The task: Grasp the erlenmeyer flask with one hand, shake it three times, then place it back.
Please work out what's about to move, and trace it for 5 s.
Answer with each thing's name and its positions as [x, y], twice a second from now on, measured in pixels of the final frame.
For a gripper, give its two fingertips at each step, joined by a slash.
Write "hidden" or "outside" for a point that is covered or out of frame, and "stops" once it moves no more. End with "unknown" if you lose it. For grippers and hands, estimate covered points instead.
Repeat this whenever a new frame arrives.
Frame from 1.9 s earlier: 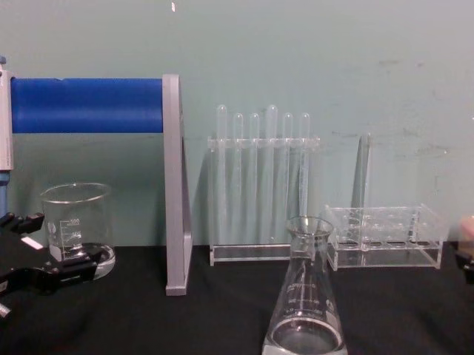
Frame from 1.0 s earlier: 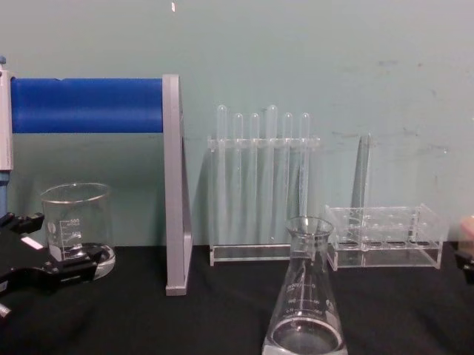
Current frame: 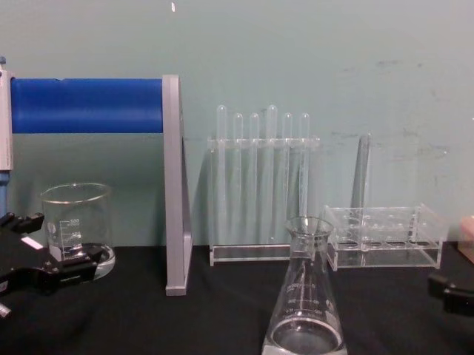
glass erlenmeyer flask: [306, 301] [306, 301] [306, 301] [306, 301] [306, 301] [306, 301] [308, 300] [307, 267] [309, 237] [294, 235] [247, 252]
robot's right gripper: [431, 281]/outside [364, 295]/[413, 266] [309, 280]/[358, 252] [277, 264]/[326, 238] [271, 252]/[321, 230] [274, 251]/[319, 231] [285, 246]/[308, 236] [281, 209]/[305, 199] [287, 167]/[312, 158] [285, 167]/[310, 158] [204, 179]/[231, 168]

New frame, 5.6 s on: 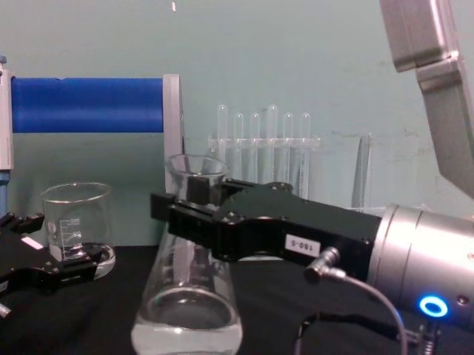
glass erlenmeyer flask: [190, 273] [299, 239] [374, 223] [377, 223] [281, 247] [216, 279] [276, 255] [360, 230] [383, 225] [313, 239] [249, 259]
robot's right gripper: [158, 197]/[187, 184] [277, 175]/[302, 166] [367, 166]/[392, 159] [354, 166]/[380, 160] [252, 184]/[277, 176] [188, 206]/[216, 194] [248, 189]/[274, 180] [347, 170]/[373, 164] [366, 167]/[391, 161] [290, 177]/[315, 170] [221, 191]/[247, 180]

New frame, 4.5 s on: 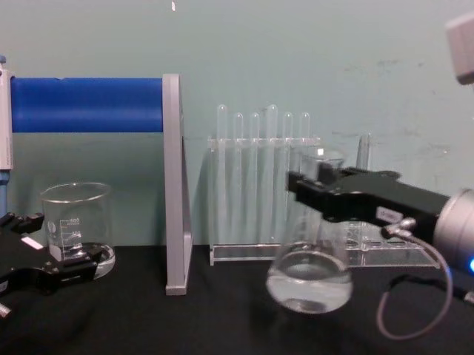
glass erlenmeyer flask: [313, 239] [249, 259] [226, 270] [284, 243] [353, 226] [361, 223] [316, 232] [298, 246] [294, 267] [292, 287] [291, 298]
robot's right gripper: [290, 177]/[315, 170] [221, 191]/[247, 180] [182, 203]/[210, 190] [263, 176]/[288, 167] [351, 161]/[376, 155] [340, 164]/[365, 157] [287, 170]/[312, 163] [274, 176]/[299, 168] [270, 201]/[294, 191] [267, 230]/[291, 220] [266, 244]/[291, 234]

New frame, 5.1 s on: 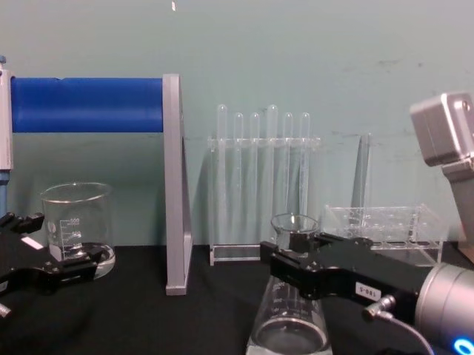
robot's right gripper: [266, 246]/[291, 236] [265, 251]/[290, 241] [265, 251]/[290, 240] [253, 256]/[302, 235] [251, 258]/[304, 235] [277, 268]/[331, 243] [358, 275]/[411, 250] [414, 220]/[472, 192] [403, 212]/[460, 176] stops

